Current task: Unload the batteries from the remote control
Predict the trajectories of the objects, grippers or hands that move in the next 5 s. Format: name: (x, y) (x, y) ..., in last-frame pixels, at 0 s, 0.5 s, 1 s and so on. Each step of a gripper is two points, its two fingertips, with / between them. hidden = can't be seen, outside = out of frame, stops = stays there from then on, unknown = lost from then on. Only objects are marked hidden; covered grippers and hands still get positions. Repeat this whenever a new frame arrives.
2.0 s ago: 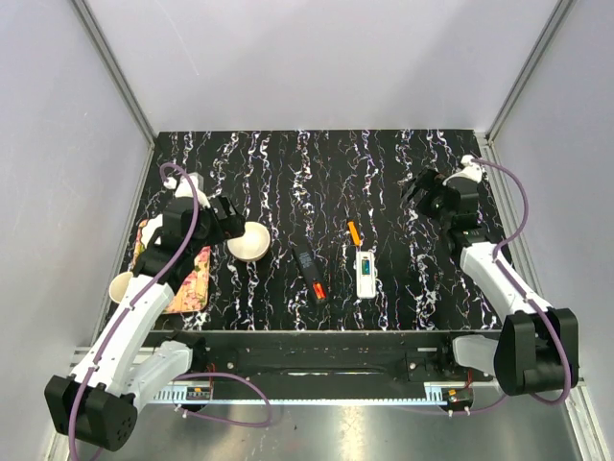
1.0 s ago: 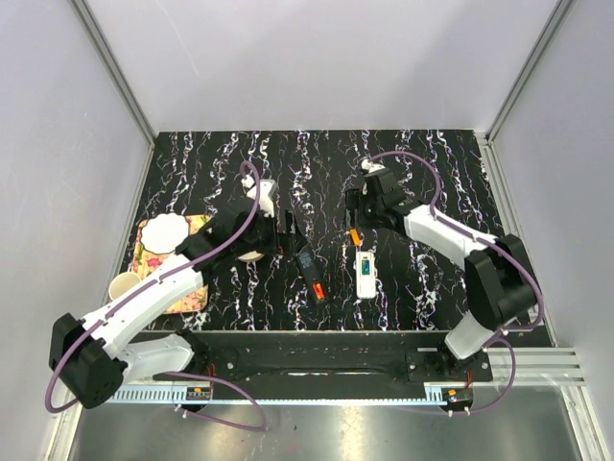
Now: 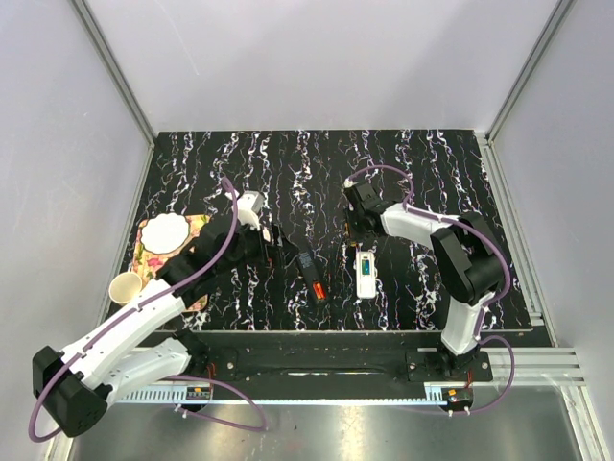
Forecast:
orange-handled screwdriver: (351, 231) (331, 236) (325, 252) (329, 273) hidden hidden (304, 225) (298, 214) (299, 213) (300, 217) (304, 237)
left gripper: (296, 256)/(298, 248) (294, 264)/(302, 254) (306, 262)/(307, 248) (329, 269)/(321, 251) (336, 268)/(333, 258) (343, 258)/(341, 252) (314, 244)/(315, 239) (308, 232)/(310, 226) (310, 232)/(312, 227) (310, 237)/(308, 229) (309, 258)/(289, 230)
right gripper: (349, 234)/(357, 233) (333, 240)/(337, 244) (326, 254)/(329, 259) (326, 267)/(329, 272) (327, 261)/(331, 267) (328, 242)/(335, 259) (326, 229)/(347, 246) (311, 218)/(337, 238) (296, 210)/(314, 225) (296, 208)/(302, 214) (300, 226)/(304, 231)

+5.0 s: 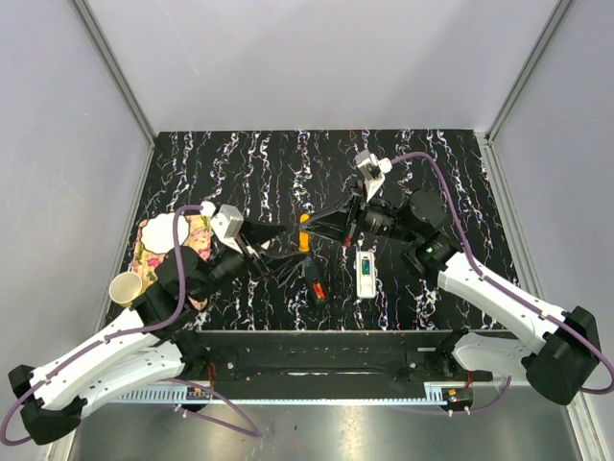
orange-handled screwdriver: (304, 235) (307, 247) (310, 245) (311, 254) (313, 255) (308, 248) (310, 245) (310, 246) (327, 232) (358, 226) (366, 227)
left gripper: (307, 255)/(287, 229) (326, 271)/(305, 242) (331, 262)/(311, 243) (330, 273)/(313, 254) (331, 275)/(315, 258) (328, 264)/(311, 250) (329, 263)/(312, 247) (331, 278)/(309, 235) (307, 281)/(290, 248) (313, 289)/(321, 262) (313, 302)/(330, 275)
right gripper: (300, 225)/(304, 230) (302, 239)/(305, 244) (303, 243)/(307, 249) (309, 237)/(313, 258) (307, 242)/(310, 256) (310, 236)/(311, 249) (307, 239)/(310, 245) (305, 236)/(308, 241) (324, 223)/(326, 228) (356, 215)/(358, 220) (364, 217)/(366, 222)

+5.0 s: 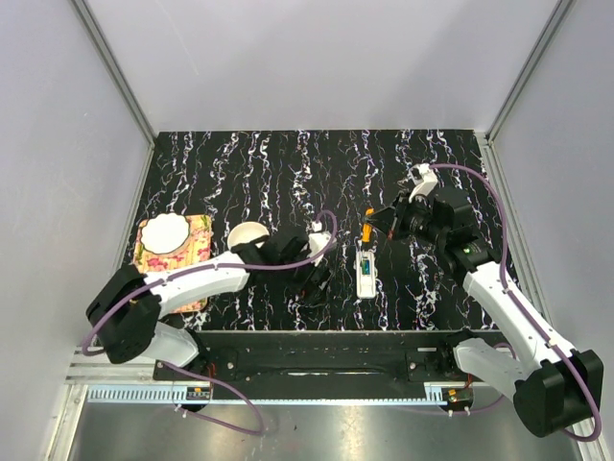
orange-handled screwdriver: (366, 228) (369, 231) (375, 231) (378, 231) (377, 231) (375, 231) (370, 231) (348, 247) (346, 247) (350, 249) (347, 256)
black remote control: (310, 273) (311, 273) (310, 278) (310, 278) (310, 278) (316, 287) stops
red-orange battery: hidden (325, 285) hidden (333, 279) stops
left gripper: (313, 303)/(330, 276) (319, 309)/(338, 283) (339, 296)/(362, 292) (323, 278)/(341, 268) (307, 296)/(325, 280) (300, 307)/(323, 289) (306, 294)/(322, 280) (300, 299)/(316, 284) (295, 307)/(311, 292) (304, 306)/(320, 292) (310, 299)/(326, 286)
right gripper: (365, 217)/(366, 223) (366, 220)/(368, 225) (372, 221)/(374, 227) (375, 221)/(377, 227) (374, 221)/(376, 227) (372, 221)/(374, 227) (367, 221)/(369, 226) (344, 239)/(346, 244) (344, 242)/(345, 248) (347, 243)/(349, 249) (344, 252)/(346, 258)

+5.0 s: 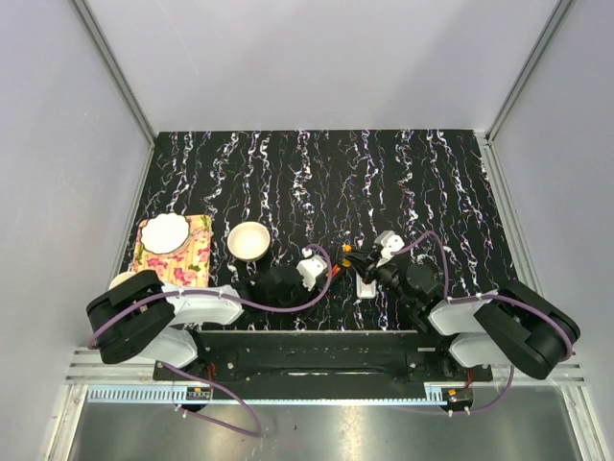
orange-handled screwdriver: (346, 256) (345, 253) (343, 249) (341, 246) (341, 246) (341, 250) (342, 251) (345, 249) (349, 246) (349, 242) (338, 245)
right gripper: (343, 253)/(345, 258) (342, 248)/(344, 254) (340, 244)/(342, 250) (339, 241)/(340, 247) (338, 241)/(340, 247) (338, 245)/(340, 251) (339, 246)/(341, 252) (343, 243)/(344, 249) (348, 238)/(349, 244) (348, 232)/(349, 238) (337, 236)/(338, 241)

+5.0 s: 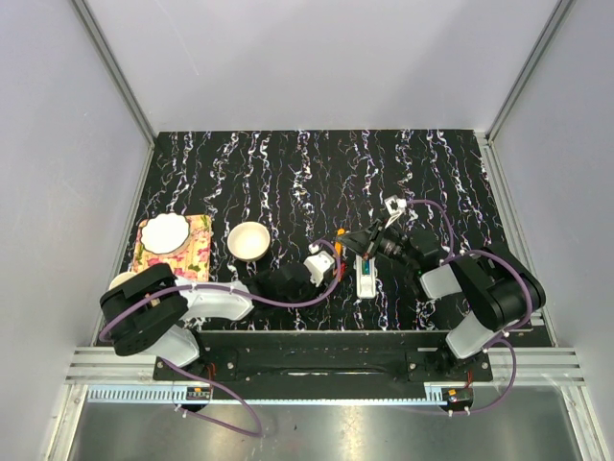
orange-handled screwdriver: (338, 245) (342, 240) (345, 240) (350, 239) (350, 235) (351, 237) (359, 234) (360, 238) (359, 239) (358, 237) (355, 233)
red-orange battery: (342, 272) (349, 290) stops
left gripper: (319, 296)/(334, 282) (319, 296)/(334, 282) (320, 296)/(335, 282) (315, 309)/(334, 285) (315, 275)/(330, 261) (317, 270)/(337, 259) (304, 280)/(321, 269) (294, 297)/(308, 287) (300, 306)/(314, 296) (304, 303)/(319, 292) (301, 288)/(318, 279)
right gripper: (337, 236)/(338, 241) (341, 232)/(342, 236) (343, 231)/(344, 235) (350, 230)/(351, 235) (350, 226)/(351, 231) (351, 227)/(352, 232) (359, 225)/(360, 230) (359, 230)/(360, 234) (358, 230)/(359, 235) (358, 229)/(359, 234) (355, 225)/(356, 230)

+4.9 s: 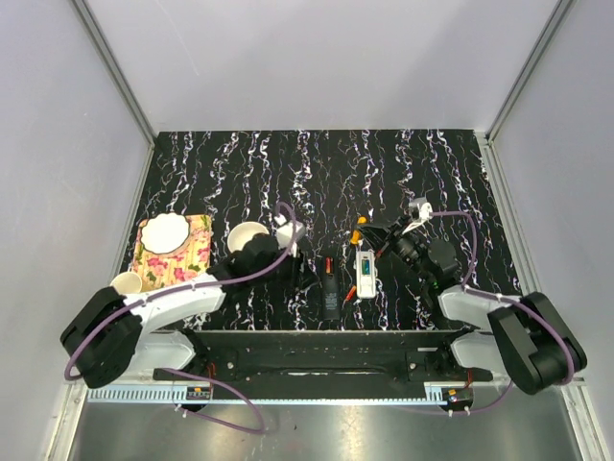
orange-handled screwdriver: (357, 232) (344, 233) (352, 233) (348, 239) (347, 243) (347, 244) (346, 244) (345, 245) (348, 246) (353, 241) (358, 235)
red-orange battery: (328, 265) (328, 265) (328, 265) (328, 265) (329, 265) (329, 265) (329, 265) (329, 265) (328, 268) (321, 272) (313, 273)
left gripper: (302, 289)/(319, 280) (296, 279)/(313, 268) (303, 277)/(317, 267) (305, 274)/(321, 263) (306, 274)/(323, 263) (306, 275)/(323, 263) (306, 275)/(323, 263) (306, 273)/(323, 261) (306, 273)/(323, 261) (307, 272)/(325, 259) (307, 271)/(327, 255)
right gripper: (357, 225)/(358, 230) (345, 227)/(346, 232) (352, 227)/(356, 231) (348, 233)/(352, 237) (347, 236)/(351, 240) (347, 237)/(351, 241) (346, 237)/(350, 241) (345, 238)/(348, 242) (349, 239)/(352, 244) (354, 236)/(357, 240) (357, 230)/(361, 234)

